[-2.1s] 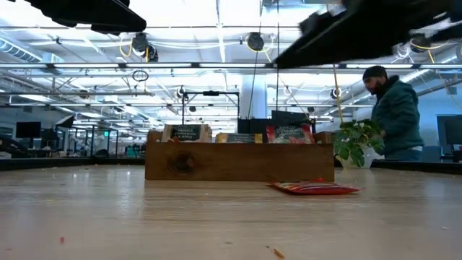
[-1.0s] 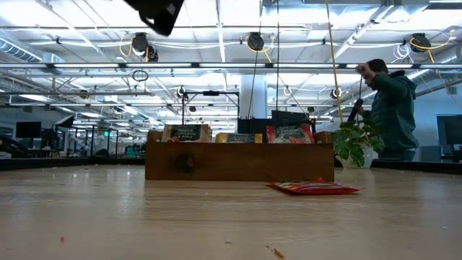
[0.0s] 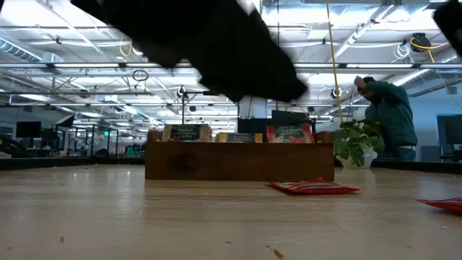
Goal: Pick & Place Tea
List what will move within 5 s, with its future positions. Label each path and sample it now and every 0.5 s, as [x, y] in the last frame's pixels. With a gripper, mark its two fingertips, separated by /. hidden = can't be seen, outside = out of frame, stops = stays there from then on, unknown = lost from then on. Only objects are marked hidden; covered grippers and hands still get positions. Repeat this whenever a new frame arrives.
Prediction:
red strawberry tea packet: [456, 205] [456, 205] [456, 205] [456, 204] [456, 203] [457, 207] [458, 212] [458, 206] [446, 189] [444, 176] [401, 95]
robot's left gripper: [296, 89]/[277, 67] [404, 88]/[399, 96] [423, 168]/[428, 184] [445, 160]/[450, 178] [405, 202]/[398, 228] [400, 208]/[393, 234] [402, 211]/[395, 237] [404, 214]/[396, 241] [408, 216]/[400, 243] [285, 108]/[260, 116] [168, 78]/[137, 81]
robot's right gripper: outside outside outside outside outside outside outside outside outside outside [426, 92]/[426, 92]

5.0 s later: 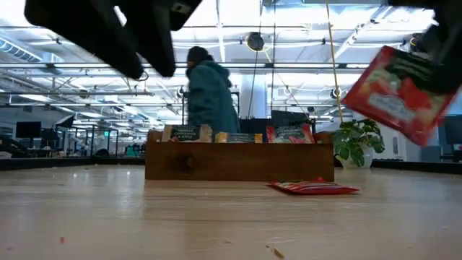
red strawberry tea packet: [401, 95] [296, 49] [297, 94] [295, 116] [293, 138] [292, 147] stops
robot's left gripper: [168, 78]/[137, 81] [168, 64]/[146, 64] [167, 69]/[145, 70] [169, 67]/[146, 68] [170, 64]/[148, 64] [170, 60]/[148, 59] [170, 57]/[147, 57] [152, 57]/[124, 57] [120, 2]/outside [113, 73]/[86, 68] outside
robot's right gripper: [426, 92]/[426, 92] [314, 44]/[314, 44] [313, 85]/[313, 85] [308, 113]/[308, 113] [309, 139]/[309, 139] [307, 140]/[302, 140] [299, 133]/[291, 131] [293, 77]/[288, 78] [305, 26]/[292, 37] [307, 58]/[305, 58] [320, 43]/[320, 43]

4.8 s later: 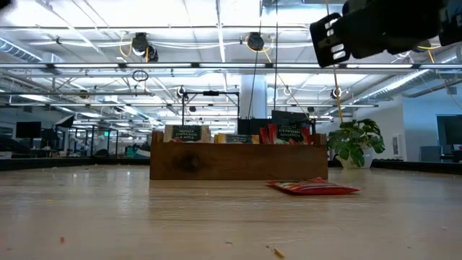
robot's right gripper: [330, 22]/[330, 22] [301, 7]/[301, 7] [216, 84]/[216, 84] [211, 83]/[211, 83] [102, 36]/[102, 36] [74, 63]/[74, 63] [73, 72]/[73, 72] [47, 126]/[50, 129] [11, 169]/[29, 173] [46, 211]/[60, 209] [32, 200]/[51, 214]

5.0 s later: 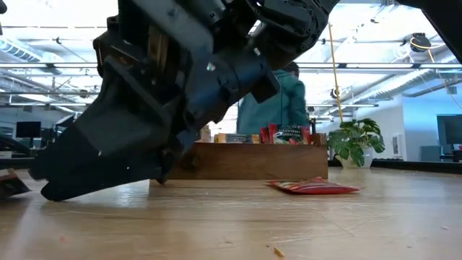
beige cinnamon tea packet: [4, 184] [18, 188] [36, 193] [53, 194] [110, 146] [177, 85] [174, 105] [182, 128] [187, 138] [187, 141] [187, 145]
robot's left gripper: outside outside outside [17, 233]/[8, 241] [15, 222]/[5, 229] outside outside outside outside outside outside
robot's right gripper: [32, 200]/[51, 214] [75, 227]/[104, 259] outside outside outside [205, 93]/[205, 93] [199, 108]/[199, 108] [200, 114]/[200, 114] [201, 147]/[201, 147] [197, 131]/[191, 118] [228, 55]/[225, 39]

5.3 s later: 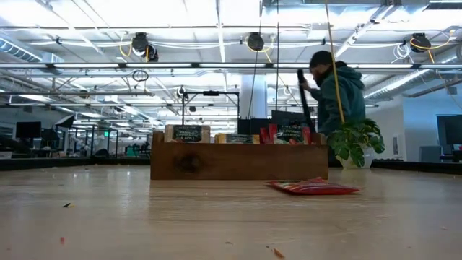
red strawberry tea packet: [314, 188] [314, 188] [309, 188] [285, 192] [271, 194] [276, 190] [290, 184] [300, 186] [303, 191] stops
robot's left gripper: outside [152, 115]/[148, 116] [188, 92]/[187, 91] [184, 97]/[180, 95] [236, 128]/[236, 128] [259, 180]/[260, 182] [233, 228]/[234, 231] [214, 247]/[214, 251] [212, 249]/[212, 253] [215, 248]/[214, 252] [218, 245]/[217, 249]
robot's right gripper: outside [342, 74]/[342, 74] [303, 172]/[303, 172] [270, 192]/[270, 192] [245, 147]/[245, 147] [259, 175]/[259, 175] [297, 200]/[297, 200] [318, 152]/[318, 152] [353, 123]/[346, 134] [376, 159]/[378, 187] [387, 224]/[392, 242]

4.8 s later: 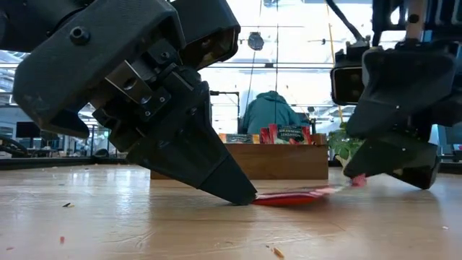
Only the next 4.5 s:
red strawberry tea packet: [303, 193] [308, 193] [318, 190] [333, 182] [335, 164] [348, 94] [303, 81] [296, 118] [296, 139] [297, 145]
wooden tea box: [239, 159] [239, 159] [239, 159] [239, 159] [239, 159] [239, 159] [239, 159] [242, 159] [246, 159] [249, 159]
robot's left gripper: [217, 246]/[217, 250] [218, 244]/[217, 249] [237, 227]/[237, 231] [257, 218]/[258, 221] [242, 220]/[242, 224] [143, 202]/[136, 206] [149, 185]/[143, 190] [146, 188]/[141, 193] [143, 190]/[138, 194] [138, 194]/[133, 199]
robot's right gripper: [360, 177]/[364, 204] [424, 244]/outside [404, 237]/[411, 253] [384, 233]/[387, 242] [379, 220]/[379, 220] [347, 56]/[347, 56] [315, 87]/[315, 87] [300, 120]/[300, 120] [307, 140]/[307, 140] [303, 139]/[297, 134]

